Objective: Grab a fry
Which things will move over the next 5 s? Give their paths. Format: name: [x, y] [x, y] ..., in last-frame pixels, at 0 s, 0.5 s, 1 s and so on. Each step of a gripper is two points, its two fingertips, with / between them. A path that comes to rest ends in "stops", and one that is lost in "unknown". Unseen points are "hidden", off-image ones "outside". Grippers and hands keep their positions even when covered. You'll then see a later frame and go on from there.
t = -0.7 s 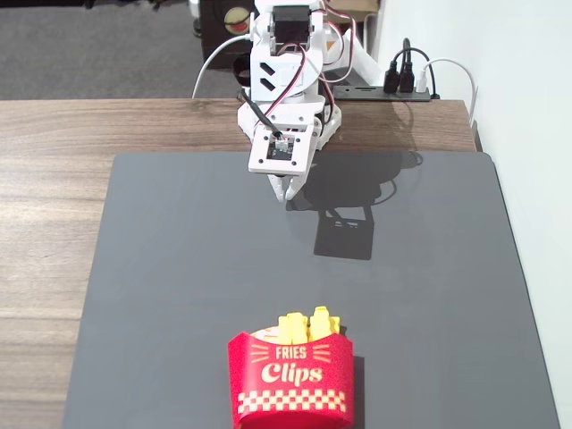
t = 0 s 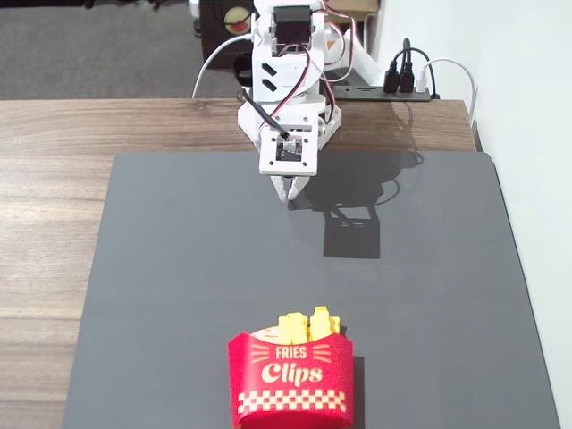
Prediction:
yellow crinkle fry clip: [319, 357] [319, 357] [319, 357] [319, 357] [319, 357] hidden hidden hidden hidden [312, 244] [304, 219]
gripper: [285, 199]/[285, 199] [288, 176]/[288, 176] [284, 225]/[303, 225] [293, 277]/[327, 277] [307, 307]/[342, 307] [313, 324]/[347, 323] [319, 331]/[333, 331] [319, 328]/[327, 328] [319, 292]/[327, 292] [308, 218]/[316, 218] [296, 176]/[304, 176]

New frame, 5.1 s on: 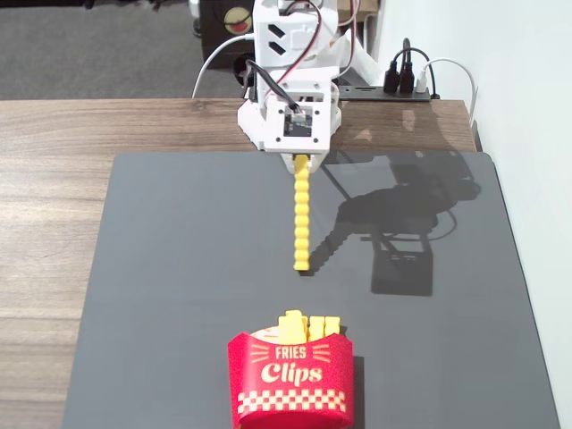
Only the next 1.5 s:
yellow crinkle fry clip: [302, 213] [284, 202] [262, 178] [269, 182]
gripper: [295, 174]/[303, 174] [277, 160]/[285, 161] [255, 134]/[263, 135] [261, 141]/[269, 142]

